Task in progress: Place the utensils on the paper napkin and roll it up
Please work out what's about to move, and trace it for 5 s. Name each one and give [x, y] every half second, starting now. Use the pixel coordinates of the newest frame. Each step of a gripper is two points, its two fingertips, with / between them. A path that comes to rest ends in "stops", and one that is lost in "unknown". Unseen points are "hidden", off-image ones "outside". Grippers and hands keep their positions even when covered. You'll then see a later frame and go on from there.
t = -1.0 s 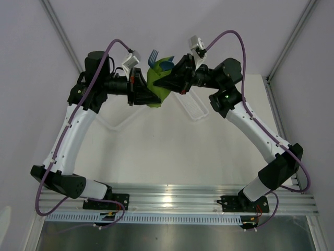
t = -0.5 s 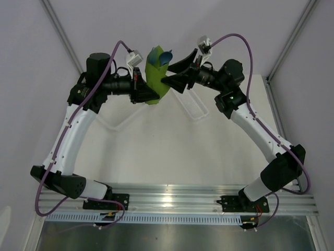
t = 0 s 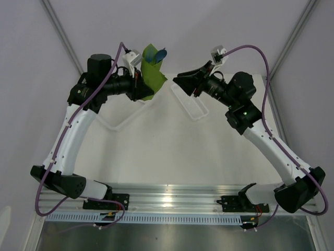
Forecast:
green napkin roll with blue utensils: [153, 72] [151, 71] [151, 72] [151, 75] [150, 73] [143, 62] [124, 92] [117, 104] [118, 111] [119, 122] [121, 124]
large white plastic basket: [124, 99] [124, 99] [124, 99] [124, 99] [124, 99] [124, 99] [124, 99] [124, 99] [126, 103] [131, 111] [133, 112]
robot's left gripper: [153, 91]/[154, 92] [152, 91]/[153, 91] [153, 91]/[154, 92] [155, 94]/[155, 95] [153, 96]/[157, 102] [127, 91]/[139, 100] [104, 116]/[119, 117] [97, 119]/[112, 119] [91, 121]/[107, 119] [94, 124]/[107, 122] [96, 124]/[108, 122]
robot's right gripper: [174, 78]/[178, 75] [152, 85]/[154, 83] [151, 83]/[152, 81] [150, 85]/[150, 84] [152, 85]/[152, 85] [143, 72]/[143, 72] [125, 100]/[125, 100] [120, 109]/[120, 109] [123, 118]/[123, 118] [122, 128]/[122, 128] [125, 131]/[125, 131]

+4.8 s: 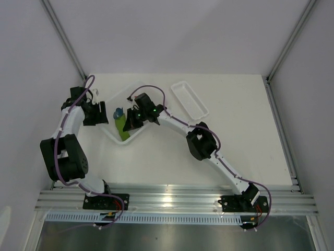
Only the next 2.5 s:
robot's left gripper: [96, 124]/[108, 123] [97, 124]/[108, 122] [97, 124]/[109, 122] [98, 124]/[109, 122] [96, 121]/[108, 119] [87, 118]/[102, 116]
robot's right gripper: [125, 131]/[125, 131] [124, 129]/[128, 129] [123, 126]/[130, 126] [123, 116]/[132, 116] [136, 84]/[150, 82] [252, 70]/[269, 79]

